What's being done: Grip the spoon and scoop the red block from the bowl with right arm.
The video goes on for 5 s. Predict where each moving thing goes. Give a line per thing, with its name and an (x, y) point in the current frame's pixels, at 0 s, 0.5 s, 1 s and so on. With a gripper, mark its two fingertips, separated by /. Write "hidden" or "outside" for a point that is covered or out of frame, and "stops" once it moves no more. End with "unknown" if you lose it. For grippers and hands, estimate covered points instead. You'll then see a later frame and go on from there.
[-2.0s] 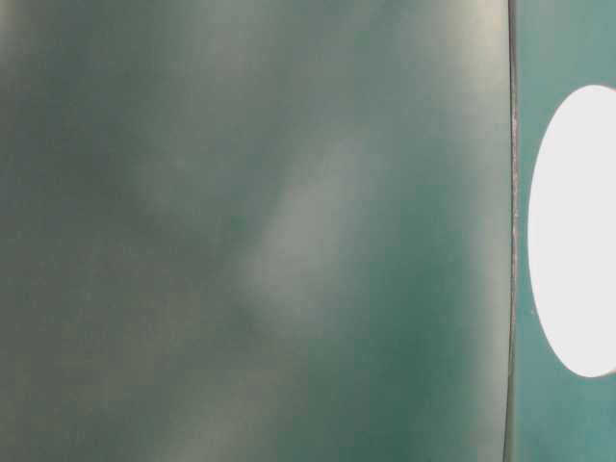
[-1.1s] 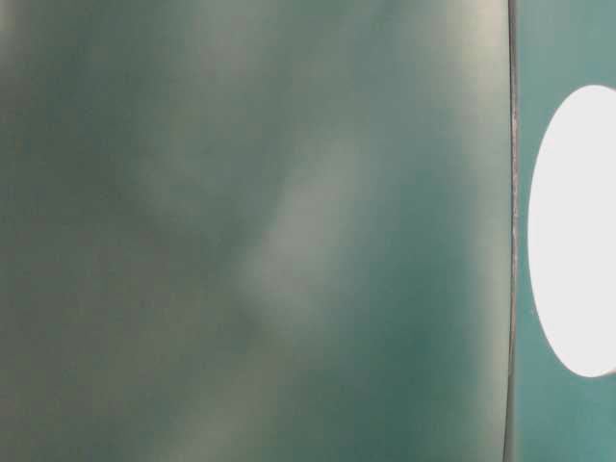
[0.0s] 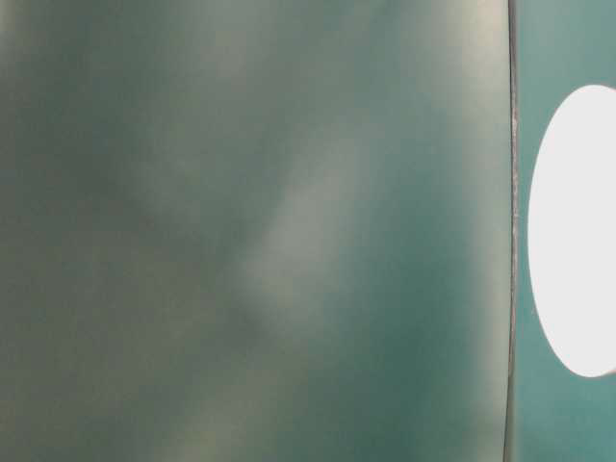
red plastic spoon: hidden hidden hidden hidden hidden hidden hidden hidden (588, 21) (500, 40) (413, 60)

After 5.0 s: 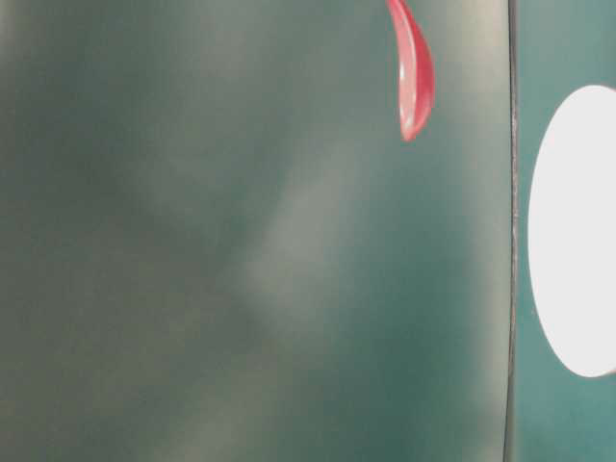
red plastic spoon: (412, 60) (436, 67) (502, 112) (550, 114) (583, 133) (582, 185) (580, 210) (576, 218) (568, 212) (550, 204) (541, 189)
small orange-red block: hidden hidden hidden hidden hidden hidden hidden hidden (609, 303) (585, 296) (564, 275)
black robot gripper: outside (370, 6)/(376, 2) (442, 71)/(445, 65) (494, 84)/(498, 77) (537, 107)/(541, 100) (541, 158)/(545, 152) (540, 182)/(544, 176) (536, 190)/(540, 183) (527, 179)/(533, 172) (510, 160)/(517, 153) (504, 135)/(513, 129)

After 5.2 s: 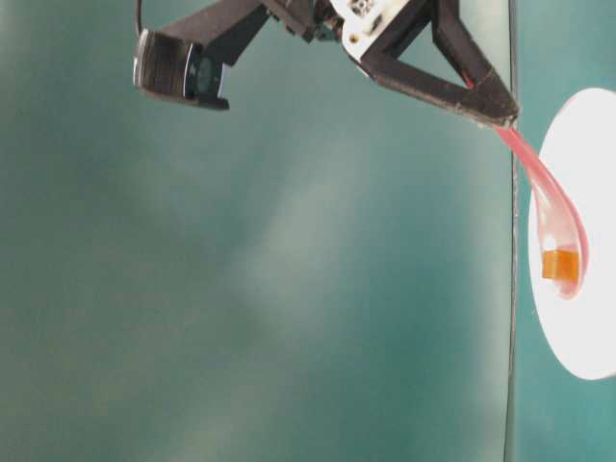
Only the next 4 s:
red plastic spoon: (541, 181) (542, 178) (533, 182) (498, 180) (456, 184) (433, 180) (410, 177) (401, 175) (400, 175)
small orange-red block: (560, 266) (559, 262) (551, 268) (509, 267) (464, 269) (441, 263) (417, 257) (408, 255) (407, 254)
black robot gripper: (506, 123)/(515, 117) (511, 119)/(521, 113) (505, 125)/(515, 118) (468, 126)/(479, 117) (425, 129)/(438, 119) (402, 125)/(415, 115) (379, 121)/(392, 110) (369, 120)/(383, 109) (369, 120)/(382, 110)

